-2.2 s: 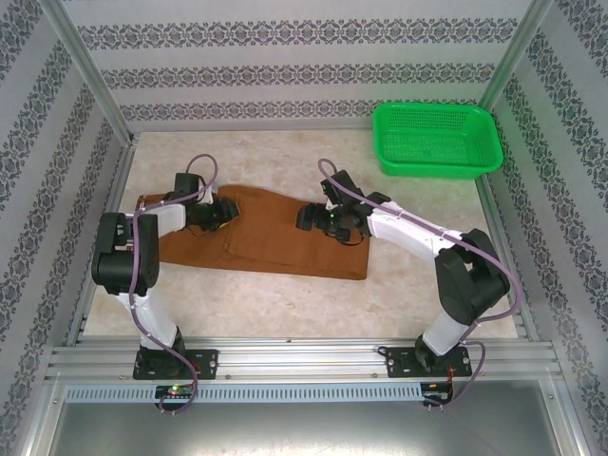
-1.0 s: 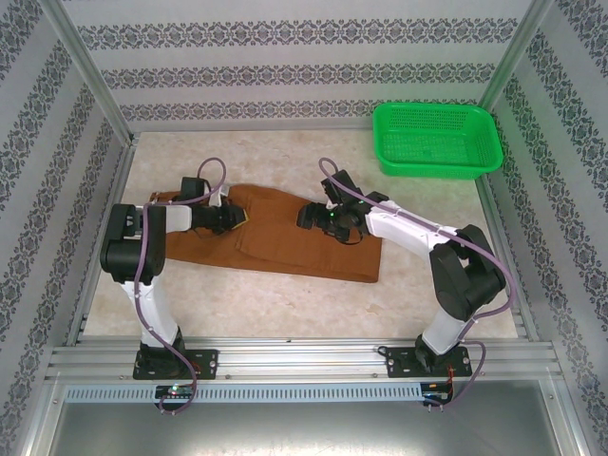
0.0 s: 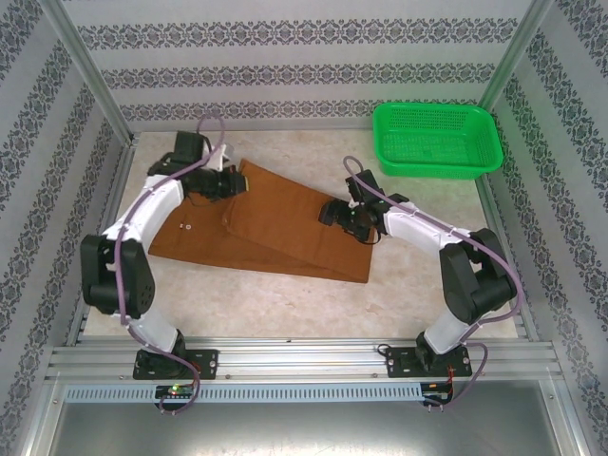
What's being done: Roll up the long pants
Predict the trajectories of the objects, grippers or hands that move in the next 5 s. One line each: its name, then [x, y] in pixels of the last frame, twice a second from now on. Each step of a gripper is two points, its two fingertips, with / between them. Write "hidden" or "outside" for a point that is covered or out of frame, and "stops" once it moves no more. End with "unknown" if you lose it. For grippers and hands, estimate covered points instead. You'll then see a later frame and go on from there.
brown long pants: [259, 224] [246, 227] [241, 229] [242, 230] [242, 230] [264, 226] [289, 233] [295, 235] [298, 232] [297, 227] [296, 222]
robot's left gripper: [247, 189]/[247, 189] [187, 199]/[188, 199] [164, 199]/[166, 198] [155, 195]/[166, 190] [209, 228]/[211, 227] [224, 227]/[224, 227] [261, 233]/[262, 233] [251, 239]/[252, 239] [253, 241]/[253, 241] [269, 208]/[269, 208] [282, 186]/[282, 186]
robot's right gripper: [324, 219]/[347, 230] [327, 222]/[350, 232] [325, 221]/[348, 232] [326, 227]/[348, 238] [322, 234]/[341, 243] [345, 238]/[346, 238] [374, 227]/[395, 239] [376, 232]/[396, 242] [382, 239]/[383, 239] [349, 273]/[350, 273] [292, 281]/[293, 281]

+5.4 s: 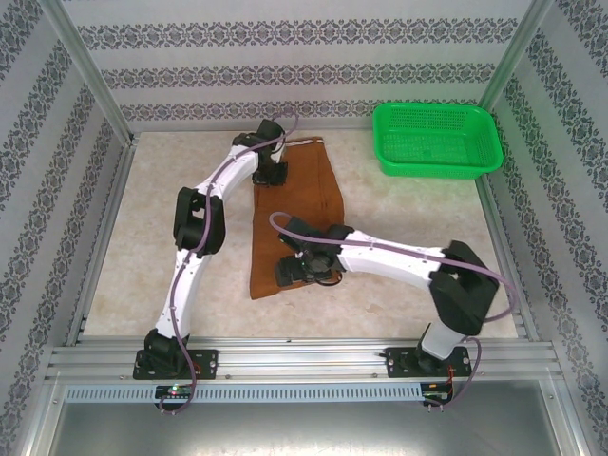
brown long pants: [295, 218] [295, 222] [295, 224] [295, 224] [295, 224] [298, 222] [310, 216] [316, 216] [319, 214] [319, 211] [318, 207]
robot's left gripper: [276, 183]/[278, 183] [254, 159]/[254, 159] [256, 227]/[263, 230] [262, 275]/[284, 305] [269, 279]/[283, 309] [282, 299]/[282, 299] [320, 281]/[320, 282] [324, 288]/[324, 288] [338, 273]/[339, 273] [341, 268]/[342, 268] [344, 245]/[344, 244]
robot's right gripper: [284, 280]/[310, 276] [306, 257]/[338, 263] [329, 239]/[362, 244] [343, 239]/[377, 245] [347, 245]/[380, 251] [351, 244]/[383, 252] [366, 245]/[399, 255] [398, 250]/[399, 250] [385, 259]/[386, 259] [362, 246]/[389, 259] [356, 236]/[381, 249]

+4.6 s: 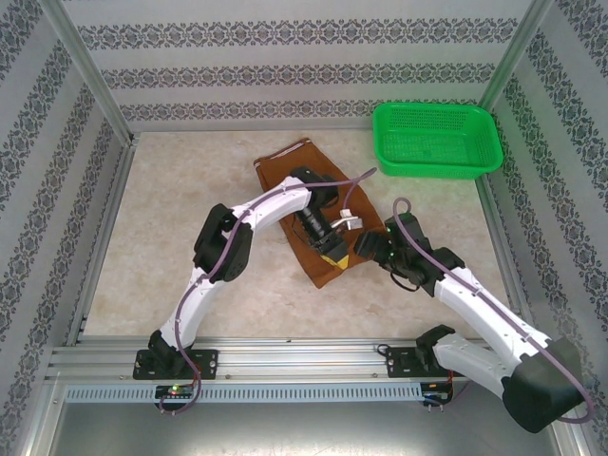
brown long pants: [319, 211] [317, 206] [322, 211] [327, 216] [332, 221] [334, 225] [337, 229] [338, 229] [336, 224] stops
robot's left gripper: [342, 267]/[343, 267] [343, 244]/[344, 244] [320, 237]/[324, 236] [331, 232]/[338, 234] [338, 245]/[346, 247] [346, 257]/[363, 262] [348, 266]/[371, 273] [317, 249]/[338, 260] [310, 239]/[329, 252] [313, 251]/[327, 278] [337, 280]/[348, 311]
robot's right gripper: [361, 245]/[388, 258] [357, 236]/[377, 247] [384, 243]/[385, 244] [379, 238]/[393, 246] [375, 250]/[390, 258] [391, 258]/[408, 268] [394, 264]/[411, 275] [394, 275]/[411, 286] [389, 275]/[406, 286] [395, 274]/[396, 274] [391, 274]/[391, 275]

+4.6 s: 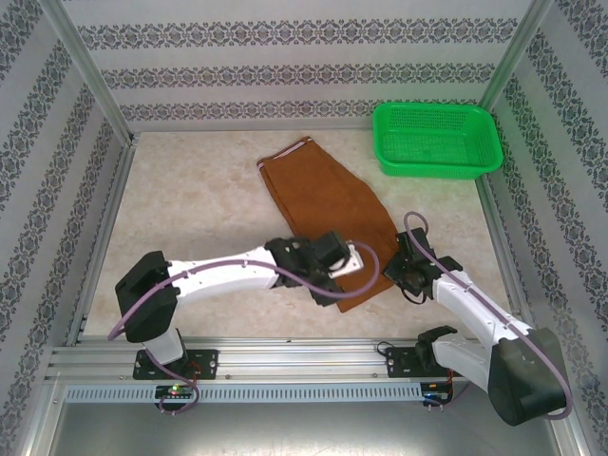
brown long pants: [335, 223] [335, 223] [333, 220] [331, 218] [331, 233] [328, 223] [322, 217] [323, 218] [329, 222] stops
robot's left gripper: [325, 260]/[337, 290] [337, 282]/[349, 312] [347, 289]/[351, 299] [339, 289]/[340, 290] [347, 300]/[348, 300] [343, 282]/[344, 282] [346, 276]/[346, 276] [321, 268]/[329, 270] [330, 273]/[335, 287] [346, 272]/[350, 285] [354, 280]/[357, 289]
robot's right gripper: [394, 274]/[395, 274] [390, 274]/[391, 275] [391, 274]/[392, 274] [380, 262]/[402, 281] [380, 245]/[405, 266] [378, 250]/[401, 270] [365, 258]/[388, 277] [370, 263]/[372, 264] [379, 271]/[380, 272] stops

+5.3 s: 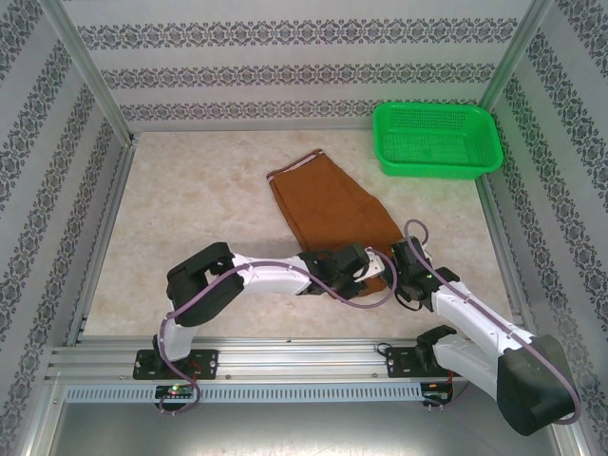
robot's left gripper: [355, 274]/[360, 284] [333, 273]/[341, 287] [332, 260]/[341, 277] [341, 287]/[345, 304] [359, 282]/[361, 300] [370, 288]/[371, 288] [365, 292]/[365, 293] [335, 291]/[335, 291] [348, 285]/[349, 285] [342, 265]/[342, 265] [344, 258]/[344, 258]
robot's right gripper: [387, 276]/[388, 277] [381, 279]/[382, 280] [381, 279]/[382, 280] [382, 279]/[383, 280] [380, 279]/[382, 280] [392, 271]/[393, 272] [378, 257]/[399, 277] [391, 230]/[415, 252] [387, 237]/[411, 258] [372, 243]/[396, 262] [359, 251]/[385, 269]

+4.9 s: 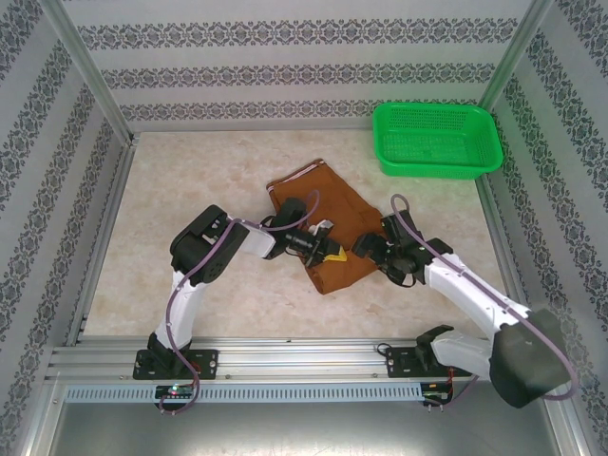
brown long pants: [328, 225] [324, 223] [333, 226] [333, 226] [333, 225] [345, 214] [338, 223] [327, 237] [316, 249] [308, 248] [295, 246]
robot's left gripper: [344, 259]/[344, 259] [342, 256]/[342, 256] [296, 227]/[306, 229] [332, 276]/[336, 299] [349, 276]/[347, 299] [358, 255]/[360, 272] [357, 273]/[357, 276] [341, 278]/[343, 279] [325, 288]/[327, 288] [319, 272]/[321, 271] [308, 276]/[309, 274]
robot's right gripper: [359, 250]/[384, 268] [361, 254]/[373, 262] [375, 262]/[376, 264] [374, 264]/[376, 266] [373, 264]/[375, 266] [383, 252]/[385, 254] [374, 242]/[392, 259] [389, 223]/[412, 243] [387, 232]/[409, 253] [364, 241]/[386, 259] [339, 245]/[362, 261]

